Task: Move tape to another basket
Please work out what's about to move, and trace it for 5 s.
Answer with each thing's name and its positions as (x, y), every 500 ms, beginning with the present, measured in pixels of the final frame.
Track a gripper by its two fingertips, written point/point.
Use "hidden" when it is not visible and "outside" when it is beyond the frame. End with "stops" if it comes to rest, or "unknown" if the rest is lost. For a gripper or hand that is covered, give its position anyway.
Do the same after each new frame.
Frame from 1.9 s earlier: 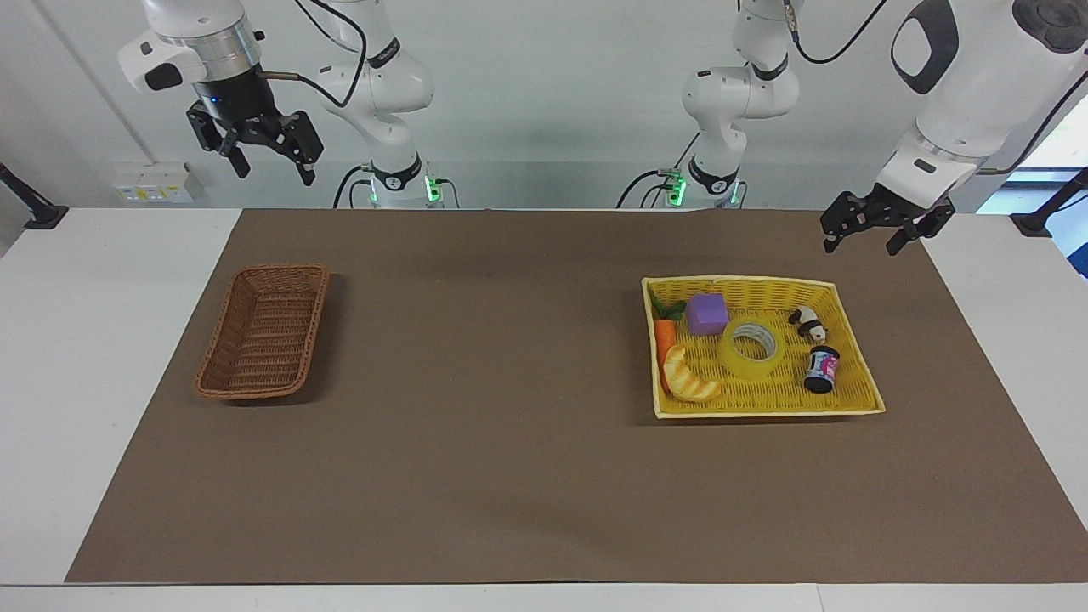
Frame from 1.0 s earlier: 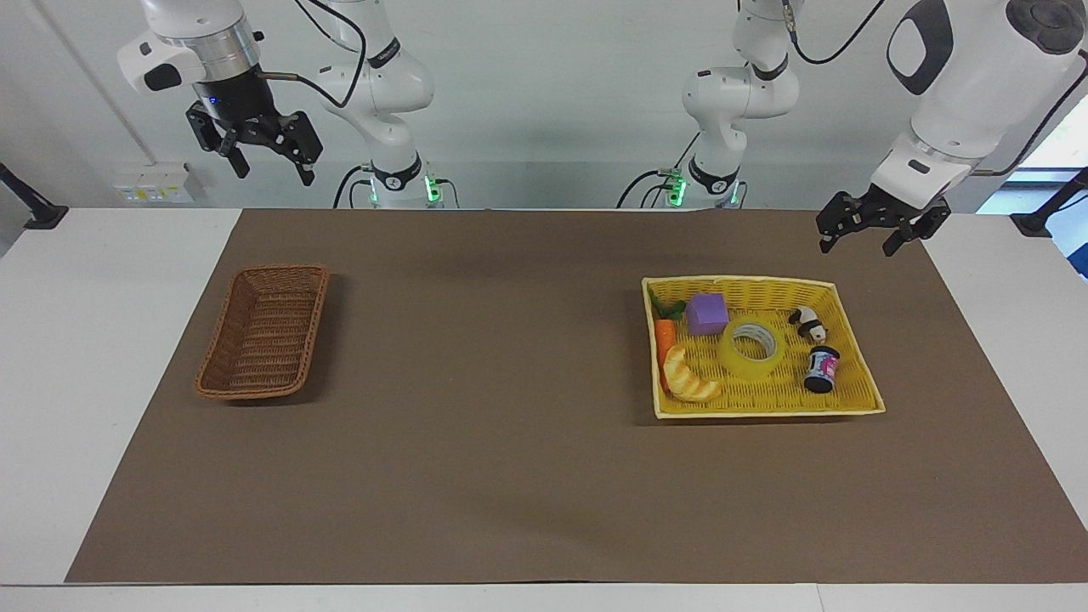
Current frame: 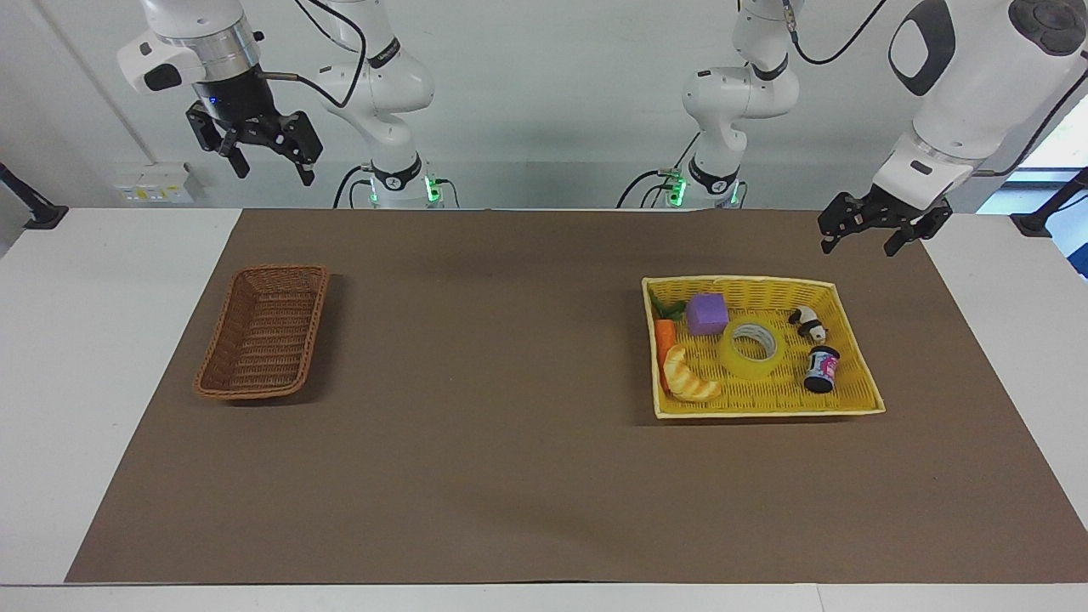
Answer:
yellow tape roll: (751, 347) (751, 347) (751, 347) (751, 347) (751, 347) (751, 347) (752, 344) (761, 335) (773, 315) (745, 284) (671, 250)
robot's left gripper: (829, 248)/(888, 251) (828, 249)/(886, 251) (826, 259)/(882, 259) (808, 305)/(855, 296) (770, 338)/(811, 327) (763, 342)/(795, 334) (766, 344)/(775, 341) (777, 335)/(787, 333) (793, 321)/(803, 318) (767, 283)/(777, 282) (685, 255)/(693, 257)
robot's right gripper: (247, 173)/(308, 181) (247, 174)/(308, 181) (247, 174)/(308, 181) (247, 173)/(308, 181) (247, 174)/(308, 181) (247, 173)/(308, 181) (248, 174)/(308, 181) (248, 173)/(308, 181) (250, 173)/(309, 179) (300, 175)/(356, 172) (416, 214)/(470, 204)

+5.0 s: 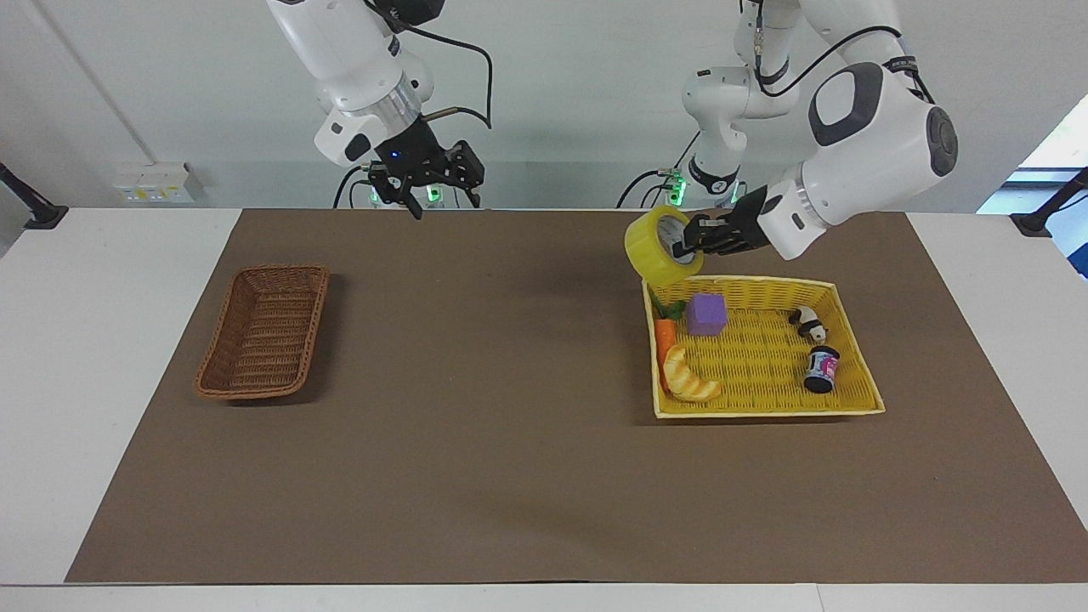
yellow tape roll: (663, 247) (574, 230) (551, 221) (544, 216) (541, 217) (515, 229) (425, 260) (337, 282) (288, 297) (275, 304) (269, 307)
robot's left gripper: (676, 252)/(685, 254) (591, 239)/(600, 243) (568, 230)/(577, 235) (559, 225)/(568, 229) (557, 223)/(569, 229) (588, 220)/(624, 240) (674, 253)/(716, 263) (788, 266)/(836, 266) (833, 228)/(892, 231) stops
robot's right gripper: (425, 215)/(478, 204) (504, 206)/(553, 198) (505, 208)/(551, 200) (511, 208)/(545, 202) (515, 208)/(542, 204) (502, 217)/(530, 214) (385, 252)/(413, 252) (287, 284)/(314, 280) (261, 291)/(289, 286) (247, 300)/(275, 294) (245, 302)/(284, 294)

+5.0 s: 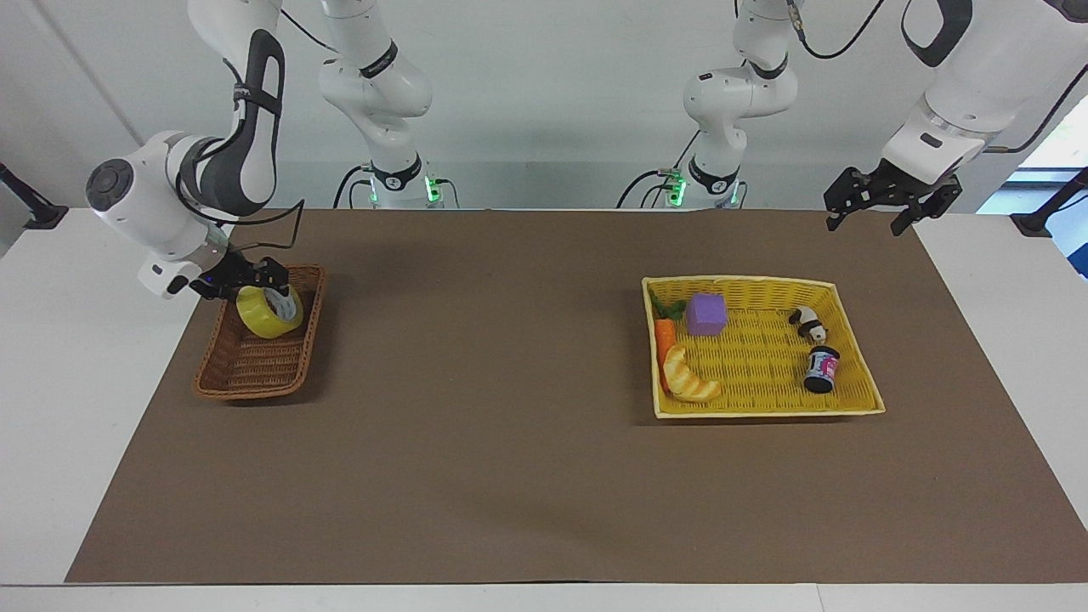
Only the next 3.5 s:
robot's right gripper: (243, 301)/(284, 294) (226, 306)/(274, 296) (237, 305)/(292, 296) (278, 266)/(332, 272) (242, 188)/(299, 197) (228, 167)/(288, 177) stops

